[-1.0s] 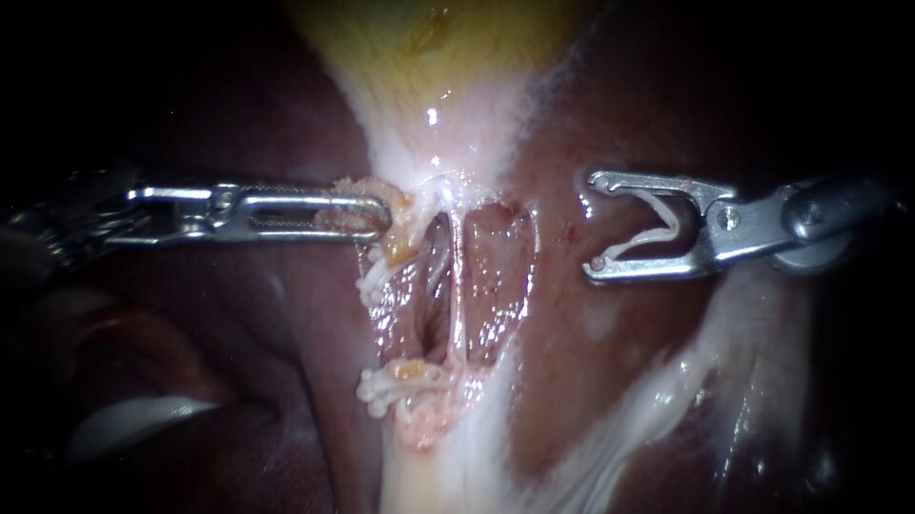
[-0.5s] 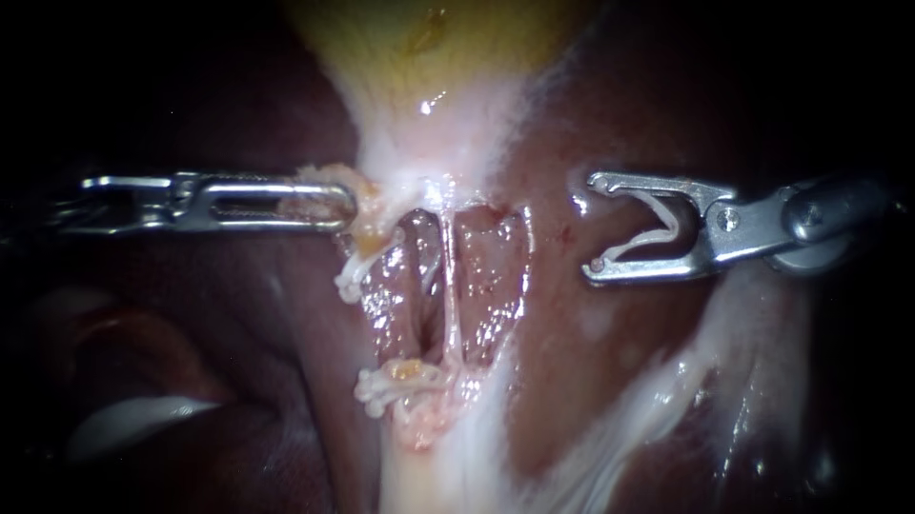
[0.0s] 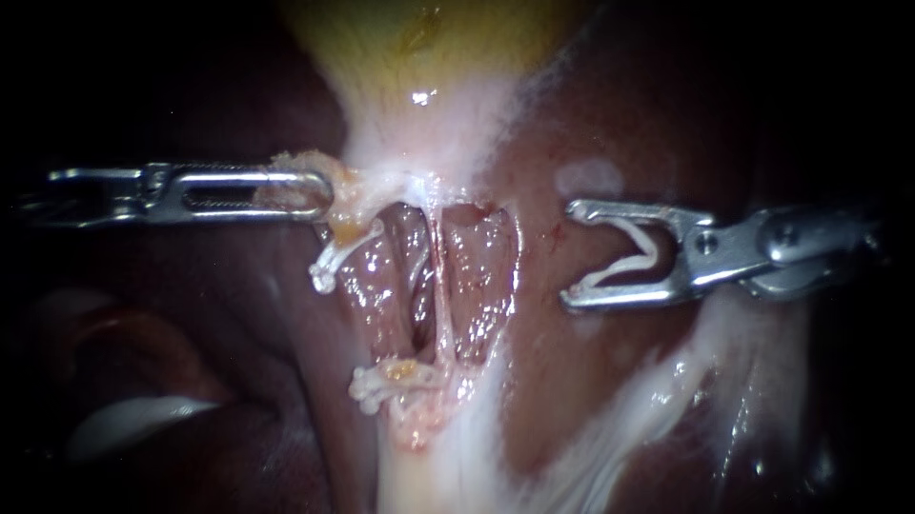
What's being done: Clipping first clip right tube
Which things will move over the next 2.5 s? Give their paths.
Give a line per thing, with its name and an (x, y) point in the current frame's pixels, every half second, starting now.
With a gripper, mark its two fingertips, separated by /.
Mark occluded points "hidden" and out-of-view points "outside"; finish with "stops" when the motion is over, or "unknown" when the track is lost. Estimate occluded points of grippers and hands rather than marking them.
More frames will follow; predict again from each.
white surgical clip: (622, 253) (522, 313) (463, 314) (437, 341) (440, 346) (442, 350)
right gripper: (569, 210)/(563, 298) (478, 277)/(466, 357) (422, 283)/(410, 358) (390, 311)/(387, 383) (391, 333)/(390, 372) (392, 351)/(392, 364)

